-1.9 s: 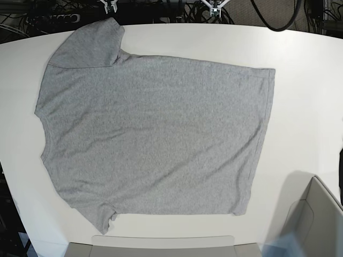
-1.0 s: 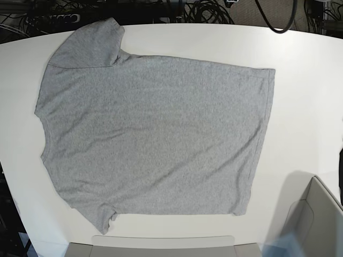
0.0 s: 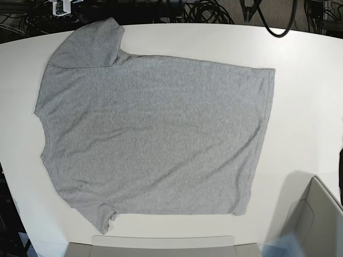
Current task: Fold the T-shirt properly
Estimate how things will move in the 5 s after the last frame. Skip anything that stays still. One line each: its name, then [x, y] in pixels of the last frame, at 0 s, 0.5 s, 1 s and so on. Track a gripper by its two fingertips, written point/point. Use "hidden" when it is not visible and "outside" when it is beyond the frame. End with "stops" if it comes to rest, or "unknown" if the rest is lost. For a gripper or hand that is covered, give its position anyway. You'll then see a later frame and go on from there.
grey T-shirt: [147, 131] [147, 131] [147, 131] [147, 131] [147, 131] [147, 131] [147, 131] [147, 131] [147, 131] [147, 132] [148, 124]
robot's left gripper: [244, 9]/[244, 9] [244, 15]/[244, 15] [253, 33]/[249, 32] [248, 34]/[243, 32] [246, 36]/[241, 34] [244, 58]/[230, 55] [275, 79]/[266, 82] [277, 74]/[270, 78] [261, 73]/[254, 76] [257, 74]/[256, 75] [258, 65]/[257, 66]
robot's right gripper: [83, 23]/[83, 23] [67, 53]/[62, 53] [45, 55]/[41, 55] [57, 41]/[54, 40] [61, 48]/[59, 46] [72, 49]/[70, 48] [72, 48]/[69, 47] [71, 48]/[69, 47] [72, 48]/[69, 47] [82, 52]/[82, 52] [70, 46]/[70, 46]

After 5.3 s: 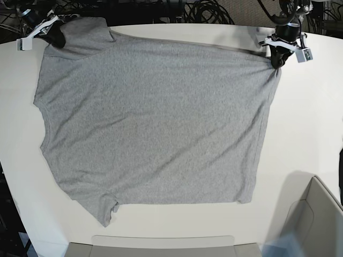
grey T-shirt: [148, 119] [146, 124] [146, 132] [146, 141] [146, 147] [147, 150] stops
robot's left gripper: [269, 63]/[268, 63] [267, 71]/[266, 71] [264, 91]/[263, 92] [269, 106]/[268, 106] [270, 124]/[269, 124] [271, 133]/[270, 133] [273, 137]/[272, 137] [275, 140]/[272, 142] [278, 144]/[272, 146] [276, 133]/[270, 135] [276, 129]/[269, 131]
robot's right gripper: [59, 47]/[59, 47] [54, 59]/[53, 59] [44, 77]/[44, 77] [45, 100]/[44, 100] [56, 118]/[55, 118] [54, 129]/[54, 129] [62, 142]/[62, 142] [63, 147]/[60, 147] [52, 143]/[46, 144] [35, 115]/[29, 114] [45, 109]/[40, 108]

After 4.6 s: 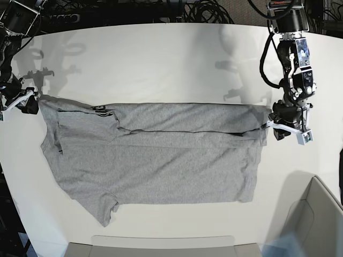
grey T-shirt: [148, 153] [148, 153] [148, 153] [148, 153] [148, 153] [149, 153] [156, 145] [165, 126] [171, 106] [171, 94] [169, 91]
robot's left gripper: [276, 133]/[270, 135] [275, 127]/[269, 129] [270, 130]/[262, 132] [267, 119]/[260, 123] [266, 112]/[259, 115] [254, 112]/[251, 114] [264, 101]/[263, 101] [275, 75]/[274, 76] [279, 54]/[279, 54] [286, 45]/[285, 46] [287, 51]/[282, 53]
robot's right gripper: [36, 113]/[30, 112] [54, 110]/[49, 110] [59, 111]/[55, 110] [57, 111]/[53, 110] [57, 110]/[52, 109] [56, 110]/[53, 109] [54, 101]/[54, 101] [58, 79]/[58, 79] [65, 53]/[64, 53] [50, 48]/[49, 48] [43, 53]/[40, 54]

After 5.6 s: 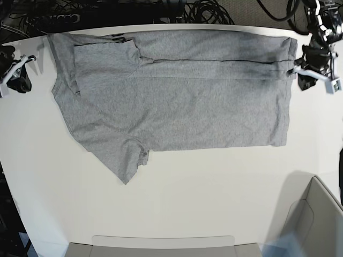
robot's left gripper: [298, 84]/[292, 85] [280, 109]/[276, 110] [270, 108]/[266, 108] [271, 110]/[268, 111] [270, 106]/[266, 107] [270, 110]/[267, 111] [270, 109]/[266, 110] [270, 109]/[266, 110] [268, 108]/[265, 109] [268, 108]/[265, 109] [260, 107]/[257, 108]
robot's right gripper: [30, 91]/[26, 92] [76, 138]/[72, 140] [80, 138]/[76, 139] [75, 156]/[70, 157] [84, 171]/[78, 172] [81, 174]/[75, 175] [86, 172]/[80, 173] [99, 173]/[94, 176] [105, 180]/[99, 183] [86, 176]/[77, 175] [94, 167]/[86, 166]

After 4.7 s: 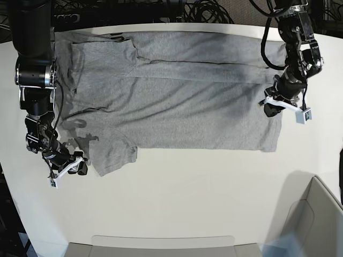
robot's left gripper: [264, 108]/[261, 109] [260, 107]/[257, 108] [262, 120]/[258, 121] [276, 145]/[269, 149] [270, 140]/[262, 141] [264, 139]/[256, 140] [262, 138]/[261, 138] [270, 141]/[269, 141] [268, 139]/[267, 139] [269, 135]/[268, 135] [277, 120]/[276, 120]
robot's right gripper: [86, 173]/[77, 172] [94, 164]/[86, 162] [110, 156]/[101, 157] [104, 156]/[95, 156] [104, 156]/[95, 157] [104, 155]/[96, 156] [99, 156]/[99, 156] [98, 160]/[97, 161] [93, 161]/[93, 161] [93, 154]/[92, 155] [94, 139]/[93, 140]

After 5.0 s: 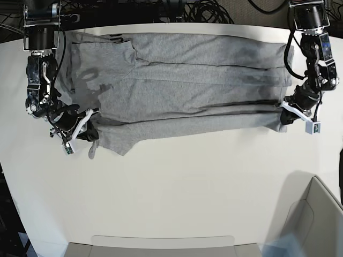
grey T-shirt: [167, 86] [166, 80] [166, 74] [166, 72] [166, 70] [166, 69] [166, 69] [166, 69] [166, 69] [167, 69] [170, 70]
robot's left gripper: [277, 120]/[276, 120] [273, 110]/[272, 110] [279, 100]/[278, 100] [276, 89]/[275, 89] [286, 81]/[285, 80] [283, 68]/[282, 68] [278, 68]/[271, 66] [275, 73]/[269, 73] [280, 68]/[273, 68] [283, 68]/[276, 68] [287, 67]/[280, 67]
robot's right gripper: [94, 139]/[93, 140] [86, 127]/[85, 127] [80, 112]/[79, 113] [69, 103]/[68, 103] [73, 85]/[73, 85] [75, 73]/[74, 73] [81, 68]/[76, 70] [81, 69]/[75, 72] [85, 70]/[78, 73] stops

